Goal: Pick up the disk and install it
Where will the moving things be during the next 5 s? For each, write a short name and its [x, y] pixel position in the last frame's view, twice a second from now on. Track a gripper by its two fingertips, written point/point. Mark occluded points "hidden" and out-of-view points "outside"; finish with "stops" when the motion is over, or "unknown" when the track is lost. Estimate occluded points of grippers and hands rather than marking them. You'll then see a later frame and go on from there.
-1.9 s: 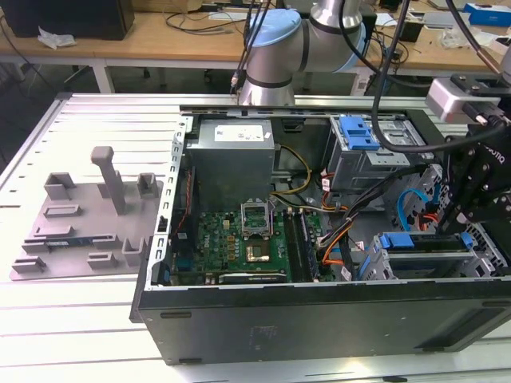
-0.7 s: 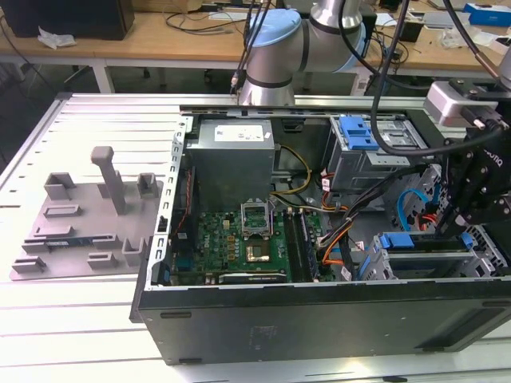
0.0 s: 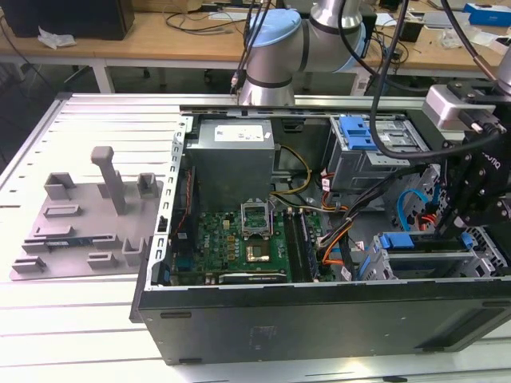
gripper: [447, 226]/[449, 230] [446, 227]/[448, 231] [444, 229]/[447, 233] [443, 227]/[448, 235] [444, 221]/[452, 234] [453, 209]/[462, 222] [458, 203]/[467, 216] stops

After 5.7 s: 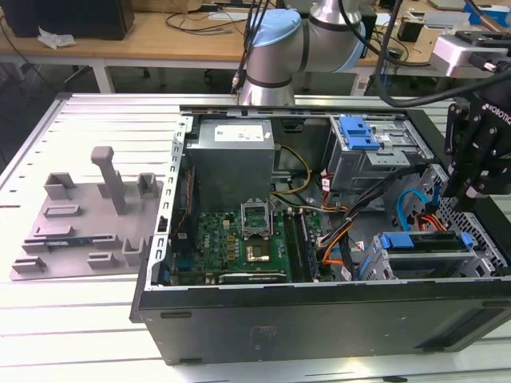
gripper: [452, 194]/[461, 205] [447, 193]/[457, 204] [437, 194]/[446, 205] [434, 196]/[443, 207] [431, 197]/[439, 208] [433, 202]/[436, 205] [434, 202]/[436, 205] [432, 200]/[435, 204] [436, 202]/[438, 206] stops

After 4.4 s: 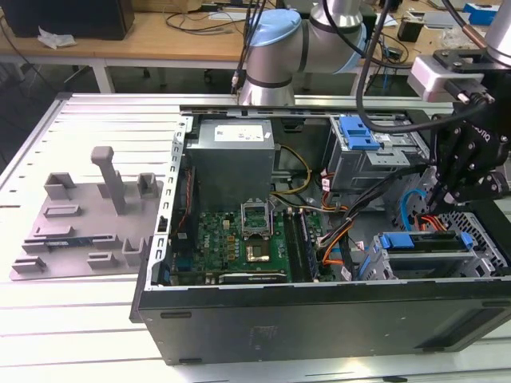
gripper: [438, 203]/[440, 206] [437, 204]/[440, 208] [438, 206]/[440, 210] [438, 210]/[440, 214] [439, 213]/[441, 217] [438, 214]/[440, 218] [438, 215]/[440, 219] [437, 218]/[439, 222] stops

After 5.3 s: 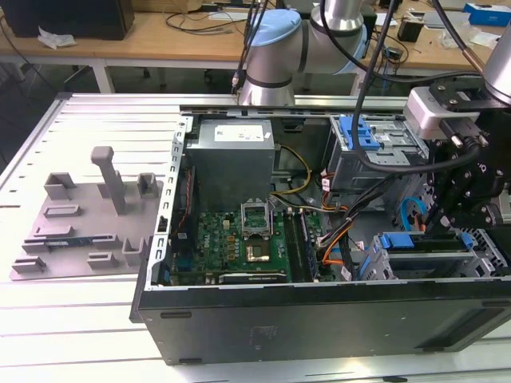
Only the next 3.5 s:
gripper: [435, 222]/[437, 226] [434, 223]/[437, 227] [434, 223]/[436, 228] [433, 224]/[436, 228] [432, 226]/[434, 230] [431, 228]/[433, 232] [431, 220]/[438, 233] [437, 211]/[445, 224]

